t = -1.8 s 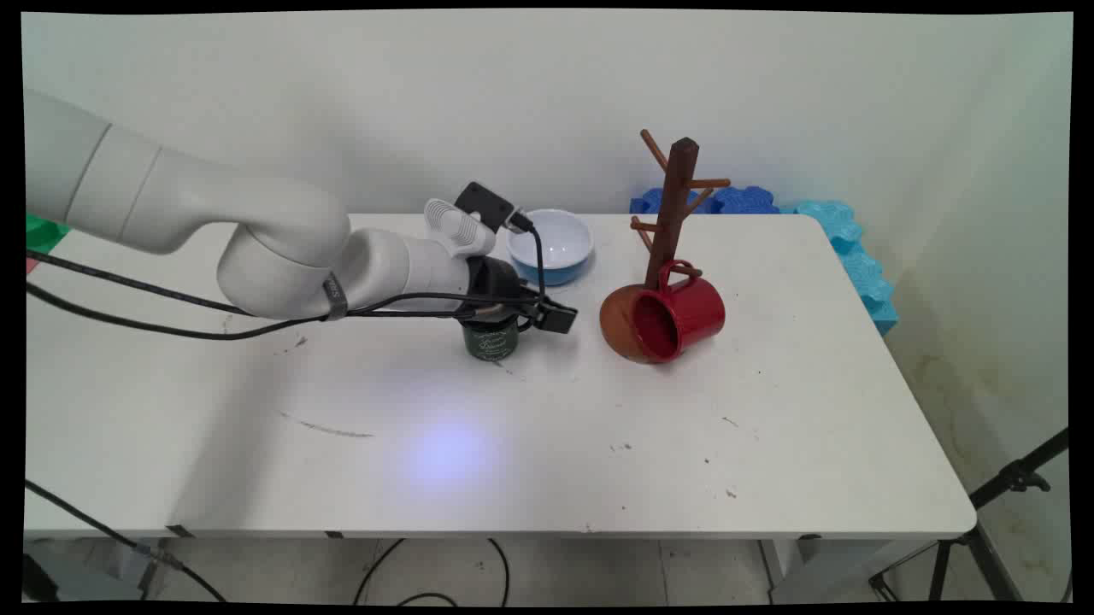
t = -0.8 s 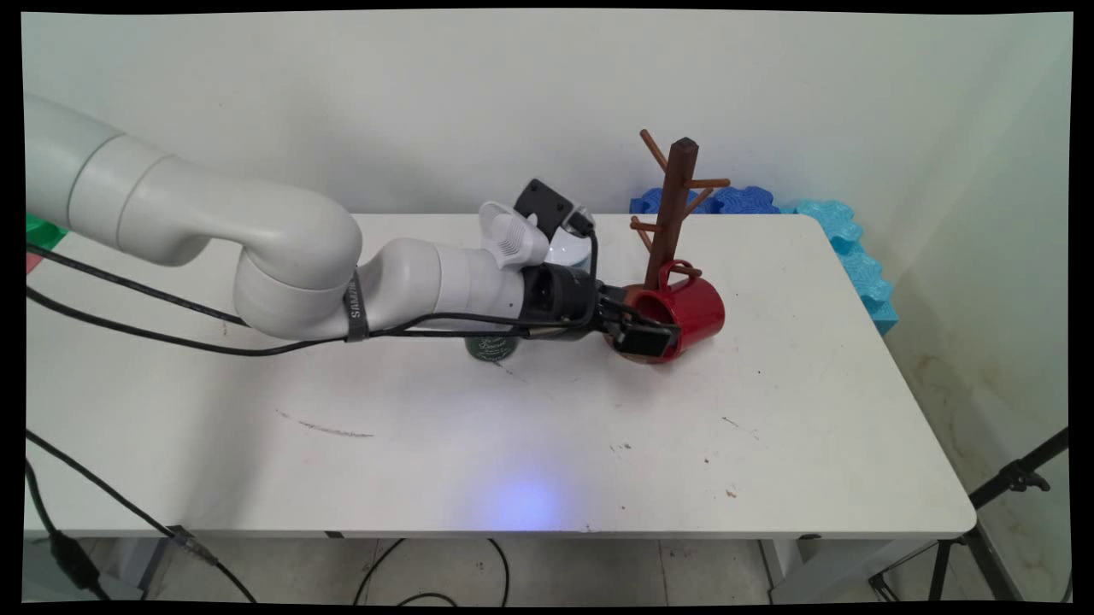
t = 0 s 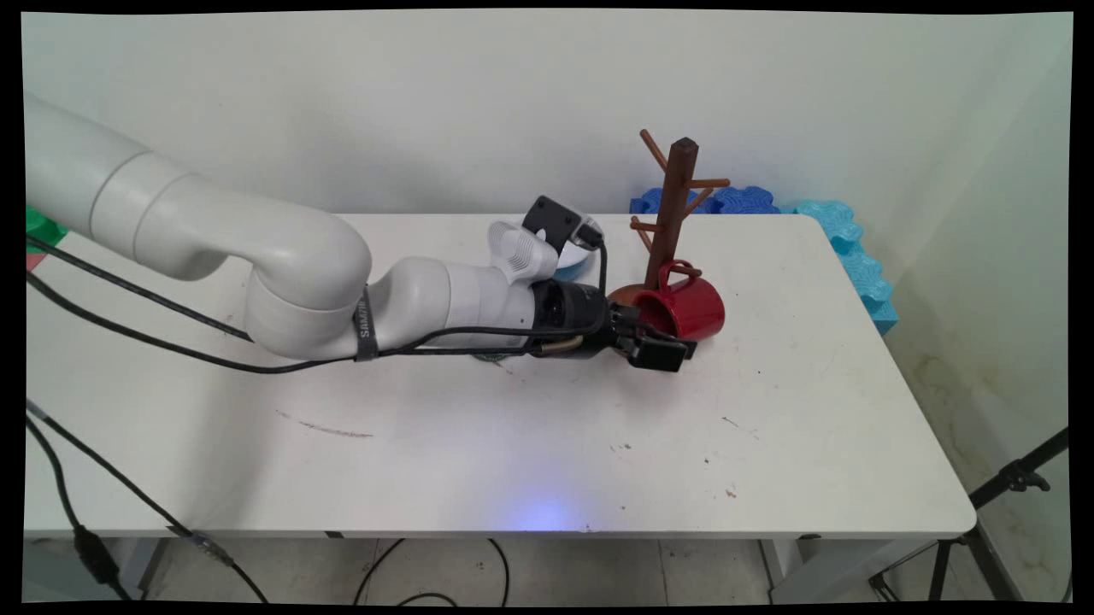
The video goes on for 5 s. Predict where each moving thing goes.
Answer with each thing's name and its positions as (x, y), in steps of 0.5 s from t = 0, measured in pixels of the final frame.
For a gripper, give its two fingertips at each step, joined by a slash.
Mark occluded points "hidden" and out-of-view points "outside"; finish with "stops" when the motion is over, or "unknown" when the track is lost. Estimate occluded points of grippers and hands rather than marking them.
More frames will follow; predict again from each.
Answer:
red mug: (679, 314) (679, 314) (679, 314) (679, 314) (679, 314) (679, 314) (683, 313) (689, 307) (697, 304) (714, 306) (720, 306)
black robot gripper: (696, 350)/(679, 314) (692, 347)/(675, 311) (699, 350)/(681, 314) (707, 353)/(688, 317) (715, 352)/(692, 317) (714, 342)/(694, 316) (708, 330)/(698, 318) (710, 323)/(705, 316) (721, 321)/(716, 314) (739, 327)/(734, 320) (746, 329)/(741, 322)

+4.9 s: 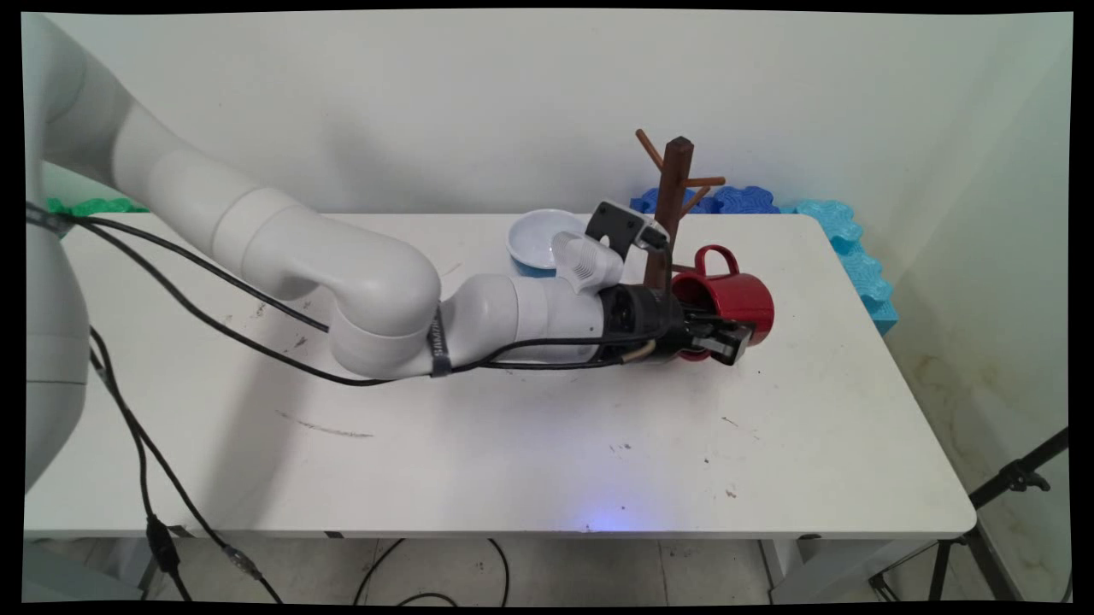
red mug: (723, 307) (702, 295) (683, 284) (670, 283) (655, 291) (615, 302) (561, 310) (506, 318) (469, 333) (456, 352) (467, 367)
black robot gripper: (749, 330)/(744, 323) (727, 321)/(722, 313) (707, 314)/(702, 306) (691, 319)/(687, 310) (671, 331)/(668, 323) (621, 346)/(621, 337) (556, 357)/(557, 348) (493, 363)/(495, 355) (451, 375)/(456, 367) (440, 392)/(445, 383) (452, 405)/(457, 397)

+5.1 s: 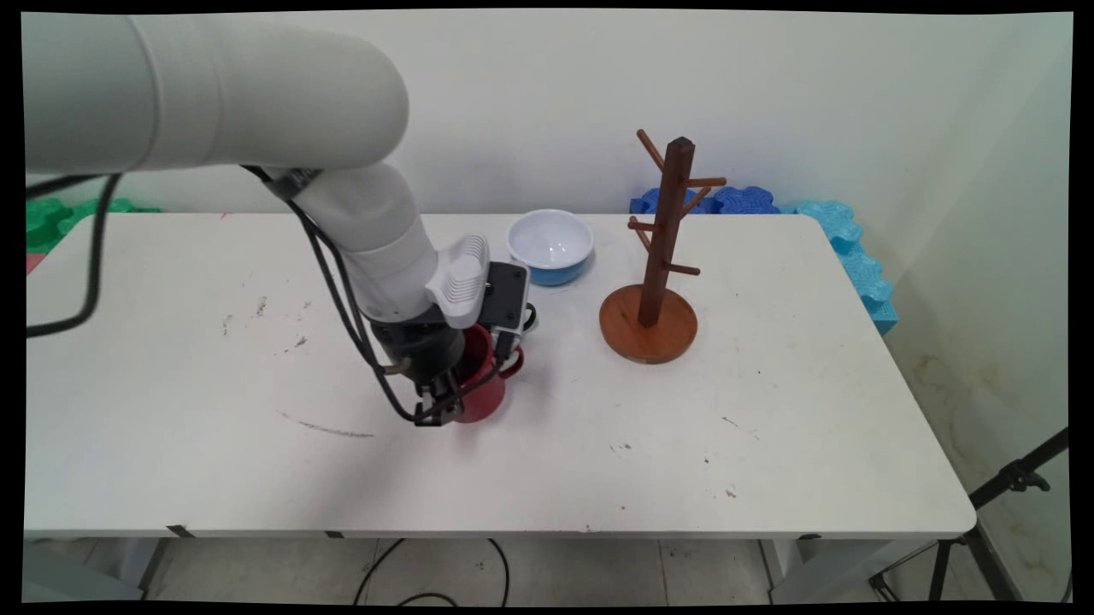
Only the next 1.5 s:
red mug: (472, 371) (486, 384) (493, 388) (499, 391)
black robot gripper: (456, 408)/(462, 400) (472, 419)/(478, 409) (478, 430)/(486, 402) (483, 440)/(494, 393)

